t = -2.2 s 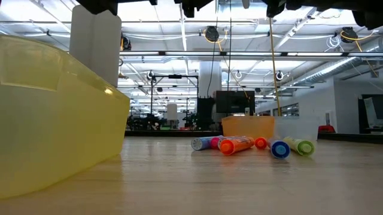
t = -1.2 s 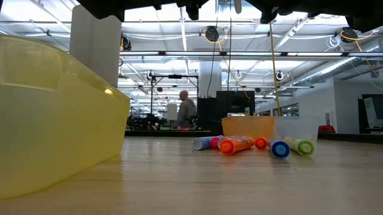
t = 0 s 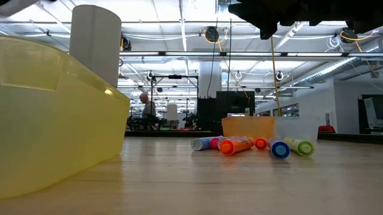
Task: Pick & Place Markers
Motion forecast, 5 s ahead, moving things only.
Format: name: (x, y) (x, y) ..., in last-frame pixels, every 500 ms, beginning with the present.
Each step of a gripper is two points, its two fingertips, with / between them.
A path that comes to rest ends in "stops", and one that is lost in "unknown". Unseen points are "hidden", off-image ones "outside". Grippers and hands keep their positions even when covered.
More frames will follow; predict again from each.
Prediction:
white marker with yellow cap: (15, 6) (1, 22) hidden hidden hidden hidden hidden hidden hidden hidden hidden
robot's right gripper: outside/(233, 9) outside/(233, 4) outside outside outside outside outside outside outside outside outside

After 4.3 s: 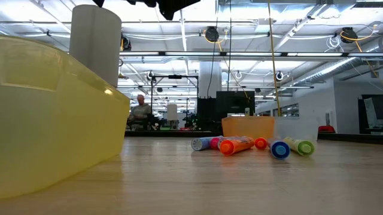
white marker with pink cap: hidden hidden hidden hidden hidden (307, 52) (263, 11) (259, 7) (256, 4) (253, 31) (250, 80)
robot's left gripper: outside outside outside outside outside (207, 10)/outside (237, 3)/outside (254, 7)/outside outside outside outside
robot's right gripper: outside outside outside outside outside (280, 30)/(281, 31) outside outside outside outside outside

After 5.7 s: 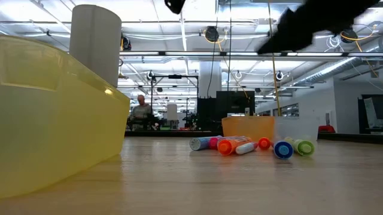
white marker with dark green cap: hidden hidden hidden hidden (334, 41) (302, 10) (269, 3) (263, 1) hidden hidden hidden
robot's left gripper: outside (211, 19)/(210, 17) (212, 18)/(212, 17) (213, 18)/(212, 16) (220, 13)/(219, 11) outside outside outside outside (123, 31)/(124, 29) outside
robot's right gripper: (267, 33)/(258, 46) outside outside outside (371, 68)/(370, 69) (289, 4)/(289, 5) outside outside (259, 3)/(258, 8) outside outside

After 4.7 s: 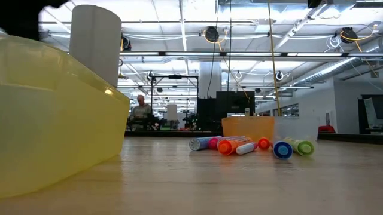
white marker with red cap: hidden hidden hidden hidden hidden hidden hidden (322, 78) (303, 40) (283, 1) (275, 2)
robot's left gripper: (35, 55)/(37, 54) outside outside outside (185, 9)/outside (183, 14)/(180, 1) (182, 18)/(179, 5) (188, 8)/outside (221, 7)/outside (257, 4)/outside outside
robot's right gripper: outside outside outside outside/(380, 36) outside outside outside (318, 78)/(317, 78) outside outside outside

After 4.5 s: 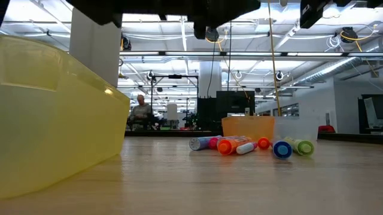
white marker with red cap: (283, 1) (275, 2) (266, 2) (260, 1) (260, 1) (260, 1) hidden hidden hidden hidden hidden
robot's left gripper: (257, 4)/outside outside outside (266, 4)/outside outside outside outside outside outside outside outside

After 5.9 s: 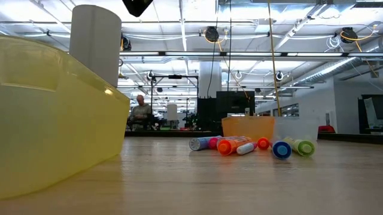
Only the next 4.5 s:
robot's left gripper: outside outside outside outside outside outside outside outside outside (49, 13)/(50, 10)
robot's right gripper: outside outside outside outside (318, 41)/(315, 42) outside outside outside outside/(258, 4) outside/(258, 1)

